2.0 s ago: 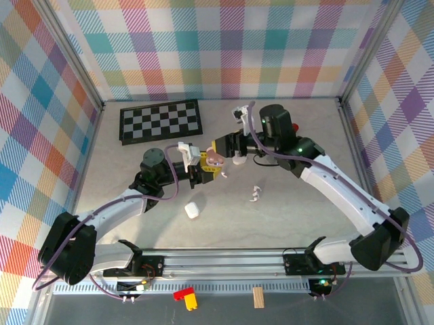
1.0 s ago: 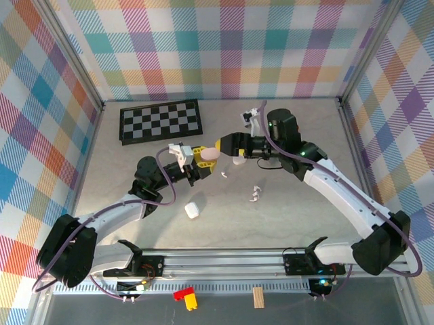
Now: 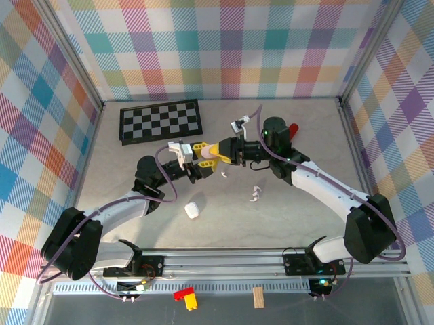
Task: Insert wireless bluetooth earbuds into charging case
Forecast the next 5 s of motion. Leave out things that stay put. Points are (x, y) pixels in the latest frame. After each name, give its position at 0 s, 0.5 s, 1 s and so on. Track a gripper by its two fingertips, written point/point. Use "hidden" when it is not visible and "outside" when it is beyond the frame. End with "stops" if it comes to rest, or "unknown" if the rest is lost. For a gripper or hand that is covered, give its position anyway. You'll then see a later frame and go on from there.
pink charging case: (210, 152) (233, 158) (248, 169) (250, 175) hidden (251, 174) (251, 174) (251, 174) (251, 174) (251, 174) hidden
white rectangular charging case: (192, 210) (192, 210) (192, 210) (192, 210) (192, 210) hidden hidden hidden hidden (210, 185) (210, 185)
robot's left gripper: (214, 148)/(219, 160) (202, 150)/(214, 176) (199, 159)/(211, 184) (199, 160)/(210, 185) (181, 156)/(199, 168) (161, 154)/(180, 153) (157, 156)/(176, 154) (151, 162)/(171, 158) (152, 165)/(171, 160) (182, 175)/(192, 174) (201, 184)/(208, 184)
robot's right gripper: (213, 147)/(214, 150) (243, 149)/(246, 151) (251, 166)/(254, 168) (249, 168)/(262, 174) (235, 173)/(253, 173) (193, 206)/(210, 196) (189, 212)/(204, 203) (194, 211)/(202, 205) (212, 202)/(218, 194) (217, 185)/(222, 176) (214, 188)/(219, 179)

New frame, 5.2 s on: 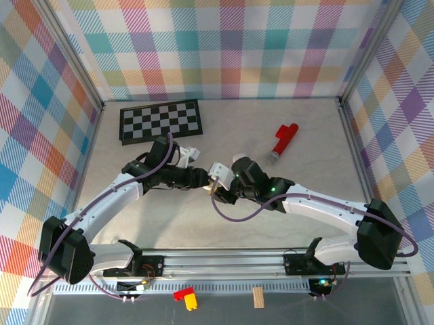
white rectangular charging case: (210, 185) (211, 184) (211, 183) (215, 178) (218, 172) (216, 170) (213, 168) (211, 167) (210, 168) stops
robot's left gripper: (206, 184)/(212, 184) (207, 184)/(213, 184) (207, 184)/(212, 184) (210, 179)/(212, 180) (213, 169)/(214, 172) (214, 178)/(215, 184) (211, 168)/(212, 171) (207, 170)/(208, 173) (206, 173)/(207, 176) stops
robot's right gripper: (214, 188)/(218, 179) (214, 187)/(219, 178) (214, 186)/(218, 178) (214, 187)/(224, 169) (226, 173)/(230, 163) (228, 155)/(235, 148) (255, 153)/(270, 153) (265, 190)/(273, 194) (257, 188)/(265, 190) (254, 189)/(262, 191) (254, 191)/(261, 192)

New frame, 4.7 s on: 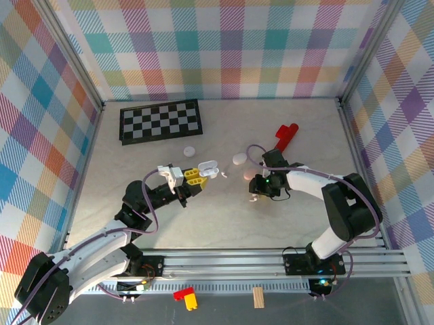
white rectangular charging case: (209, 169) (207, 170) (207, 171) (207, 171) (210, 173) (219, 176) (231, 175) (235, 175) (234, 175) (232, 173) (228, 174)
white earbud: (256, 194) (255, 196) (254, 197) (255, 199) (257, 198) (255, 186) (251, 173) (242, 174) (236, 173) (235, 174) (231, 175)
robot's left gripper: (205, 174)/(206, 177) (204, 174)/(206, 177) (204, 175)/(205, 178) (204, 175)/(206, 178) (206, 177)/(208, 180) (215, 179)/(217, 182) (228, 178)/(229, 181) (232, 178)/(233, 181) stops
robot's right gripper: (254, 190)/(261, 192) (254, 191)/(261, 192) (254, 193)/(260, 194) (256, 194)/(260, 195) (259, 191)/(262, 191) (259, 177)/(262, 177) (256, 167)/(259, 166) (247, 167)/(250, 166) (240, 166)/(243, 165) (241, 165)/(243, 164) (238, 169)/(243, 166)

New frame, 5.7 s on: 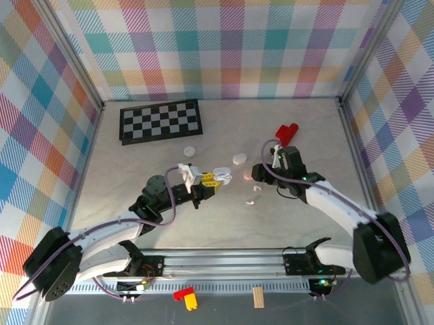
white rectangular charging case: (222, 175) (218, 179) (218, 179) (217, 179) (210, 179) (208, 177) (207, 178) stops
white earbud: (225, 177) (221, 180) (221, 180) (220, 179) (214, 180) (212, 178) (211, 179) stops
white earbud: (257, 188) (257, 188) hidden hidden hidden hidden hidden hidden hidden hidden (243, 190)
robot's left gripper: (219, 179)/(220, 182) (214, 183)/(216, 186) (214, 183)/(215, 186) (214, 183)/(215, 186) (207, 182)/(208, 185) (205, 181)/(206, 184) (204, 182)/(206, 184) stops
robot's right gripper: (257, 170)/(270, 172) (253, 182)/(265, 183) (254, 188)/(262, 188) (257, 188)/(259, 188) (263, 187)/(265, 187) (259, 186)/(264, 185) (252, 188)/(258, 187) (252, 189)/(255, 188) (243, 188)/(253, 186) (245, 182)/(254, 182) (241, 185)/(248, 186)

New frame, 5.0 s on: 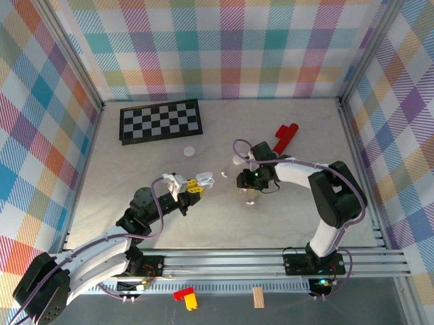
white rectangular charging case: (205, 180) (205, 180) (205, 180) (207, 181) (211, 180) (213, 179) stops
white earbud: (208, 181) (208, 181) (208, 181) (210, 181) (214, 180) (216, 180) (216, 180) hidden hidden hidden (218, 178)
white earbud: (243, 190) (241, 191) (241, 192) (241, 186) (235, 178) (226, 174) (216, 175) (214, 175) hidden hidden (213, 180)
robot's left gripper: (201, 184)/(203, 186) (202, 184)/(204, 186) (202, 184)/(204, 187) (203, 184)/(205, 186) (208, 181)/(210, 184) (211, 181)/(213, 183) (212, 182)/(213, 184) (209, 178)/(211, 180) (209, 178)/(211, 180) (209, 178)/(211, 180) (212, 180)/(214, 183)
robot's right gripper: (241, 185)/(248, 185) (242, 187)/(247, 187) (243, 188)/(247, 188) (246, 183)/(249, 183) (244, 169)/(248, 168) (230, 168)/(233, 166) (216, 169)/(220, 166) (215, 169)/(219, 166) (212, 173)/(215, 170) (213, 175)/(221, 168) (217, 150)/(229, 146)

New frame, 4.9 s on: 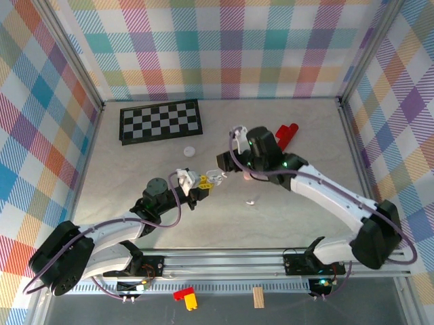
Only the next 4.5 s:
white rectangular charging case: (214, 177) (215, 178) (215, 178) (221, 181) (226, 186) (239, 178) (261, 168) (273, 181) (275, 184) (275, 184)
robot's left gripper: (211, 180)/(213, 183) (214, 179)/(216, 182) (213, 178)/(214, 181) (217, 179)/(219, 182) (223, 186)/(223, 189) (222, 179)/(224, 194) (210, 166)/(221, 190) (205, 165)/(218, 187) (177, 149)/(202, 155) (184, 152)/(203, 157)
robot's right gripper: (220, 157)/(232, 152) (215, 161)/(228, 156) (218, 170)/(230, 164) (229, 182)/(237, 172) (230, 189)/(233, 179) (233, 184)/(234, 181) (271, 167)/(273, 167) (276, 182)/(280, 184) (278, 170)/(293, 177) (251, 169)/(268, 168)

